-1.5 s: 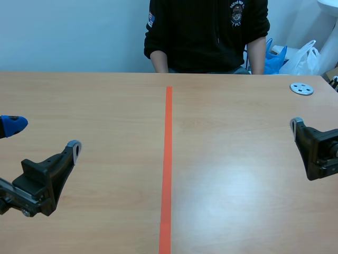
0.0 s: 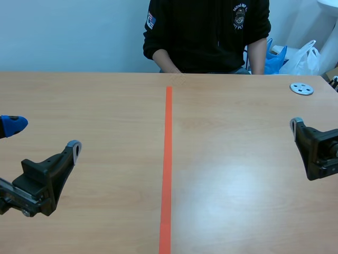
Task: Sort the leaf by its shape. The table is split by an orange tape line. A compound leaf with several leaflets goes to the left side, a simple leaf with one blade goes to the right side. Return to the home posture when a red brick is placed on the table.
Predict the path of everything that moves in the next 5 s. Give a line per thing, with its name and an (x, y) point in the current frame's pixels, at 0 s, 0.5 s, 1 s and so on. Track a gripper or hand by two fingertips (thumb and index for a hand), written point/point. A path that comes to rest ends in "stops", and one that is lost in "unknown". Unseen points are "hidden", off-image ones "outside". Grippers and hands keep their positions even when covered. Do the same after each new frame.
hand on the left: outside outside (177, 165)/(153, 168) (186, 119)/(165, 122) outside outside outside outside outside outside outside
robot's right gripper: (307, 120)/outside (307, 120)/outside (307, 120)/outside (307, 120)/outside (288, 144)/(337, 124) (238, 165)/(271, 137) (197, 167)/(223, 139) (159, 184)/(182, 157) (143, 186)/(165, 161) (150, 182)/(165, 165) (159, 172)/(160, 170)

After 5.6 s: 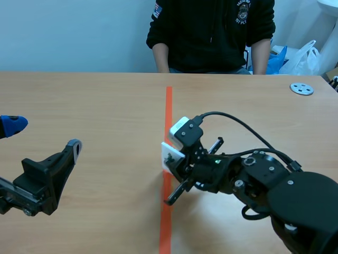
white card with lobed oak-like leaf: (173, 158) (252, 157) (335, 183) hidden hidden hidden hidden hidden hidden hidden hidden
white feathery fern card with red base: hidden hidden hidden hidden hidden hidden hidden hidden (165, 147) (166, 169) (166, 174)
hand on the left: outside outside outside outside outside outside outside (200, 85)/(194, 91) (183, 142)/(163, 148) (182, 173)/(157, 177) (183, 99)/(162, 108)
robot's left gripper: (30, 140)/(75, 157) (30, 140)/(75, 157) (30, 140)/(75, 157) (30, 140)/(75, 157) (30, 140)/(75, 157) (30, 140)/(75, 157) (30, 138)/(75, 154) (31, 130)/(76, 146) stops
robot's right gripper: (173, 157)/(175, 155) (248, 150)/(251, 149) outside outside outside outside outside (305, 69)/outside (294, 77)/outside (294, 77)/outside (295, 82)/outside

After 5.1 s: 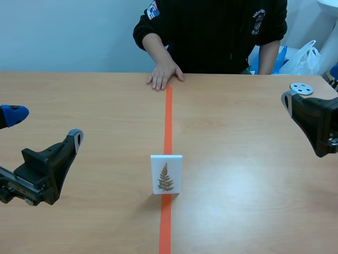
white feathery fern card with red base: (166, 174) (166, 174) (166, 174) (166, 174) (166, 174) (166, 174) (166, 174) (170, 169) (173, 165) (257, 141) (318, 165)
hand on the left: (183, 80)/(163, 89) (175, 72)/(170, 78) stops
robot's right gripper: (297, 92)/outside (278, 130)/(313, 115) (231, 150)/(258, 132) (178, 180)/(202, 160) (147, 194)/(172, 171) (146, 192)/(171, 169) (151, 184)/(164, 172) (157, 179)/(159, 177) (171, 165)/(173, 163) (253, 143)/(255, 143) (315, 167)/(319, 167)

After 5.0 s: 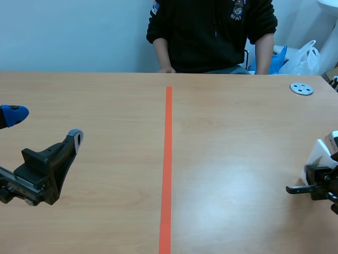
white card with dense curved fern: hidden hidden hidden hidden hidden hidden hidden hidden (155, 130) (164, 153) (166, 160)
hand on the left: (175, 73)/(171, 78) (180, 74)/(175, 80) (183, 74)/(177, 81) (183, 75)/(177, 82) (188, 74)/(183, 81) (194, 74)/(188, 79) outside outside (170, 130)/(147, 138) (176, 152)/(153, 157) (176, 133)/(158, 138)
hand on the right: outside (268, 74)/(274, 71) (280, 80)/(286, 82) (300, 75)/(306, 75) (265, 74)/(272, 76) (230, 73)/(238, 76) (217, 74)/(222, 79) (224, 64)/(220, 74) outside outside outside
robot's left gripper: (31, 130)/(77, 146) (31, 130)/(77, 146) (31, 130)/(77, 146) (31, 130)/(76, 146) (31, 128)/(76, 145) (30, 118)/(76, 134) stops
robot's right gripper: (315, 167)/(319, 167) (309, 166)/(328, 166) (297, 155)/outside (312, 111)/outside (287, 71)/outside (287, 66)/outside stops

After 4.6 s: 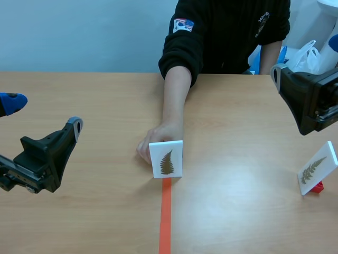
white card with dense curved fern: (166, 159) (166, 160) (166, 160) (166, 160) (166, 160) (166, 160) (166, 161) (163, 161) (159, 164) (161, 160) (193, 140)
hand on the left: (178, 157)/(155, 162) (176, 127)/(159, 131) (174, 96)/(164, 100) (173, 71)/(167, 76) (173, 71)/(167, 76) (173, 71)/(167, 76) (172, 71)/(167, 76) (174, 71)/(169, 75) (179, 70)/(174, 75) (180, 69)/(177, 74) (180, 68)/(176, 74)
robot's right gripper: (287, 65)/outside (287, 66)/outside (296, 98)/outside (264, 130)/(299, 112) (209, 153)/(236, 135) (168, 171)/(192, 149) (141, 185)/(167, 161) (144, 181)/(165, 160) (149, 172)/(158, 163) (155, 164)/(157, 162) (197, 129)/(199, 128)

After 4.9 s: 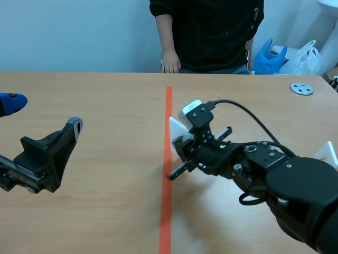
white feathery fern card with red base: (318, 169) (318, 169) (319, 169) (322, 171) (325, 172) stops
white card with dense curved fern: (182, 139) (237, 144) (292, 149) (289, 155) stops
white card with three-pointed green leaf: hidden hidden hidden (253, 69) (296, 65) (293, 73) (286, 76) (257, 75) (202, 104) (177, 158) (171, 171)
hand on the left: (180, 68)/(176, 74) (180, 68)/(176, 74) (180, 68)/(176, 74) (182, 70)/(177, 74) (184, 71)/(179, 74) (241, 70)/(244, 73) (257, 73)/(261, 78) (239, 74)/(241, 83) (194, 103)/(193, 119) (170, 157)/(164, 176) (169, 150)/(156, 169)
hand on the right: outside outside (253, 74)/(258, 74) (250, 68)/(256, 65) (293, 60)/(301, 53) (293, 67)/(303, 70) (284, 72)/(293, 76) (281, 76)/(289, 77) (283, 79)/(292, 79) stops
robot's right gripper: (181, 139)/(183, 138) (260, 132)/(262, 132) (289, 149)/(291, 149) (278, 148)/(302, 147) (278, 134)/(310, 131) (286, 88)/(324, 78) (267, 83)/(312, 63) (255, 75)/(302, 49) stops

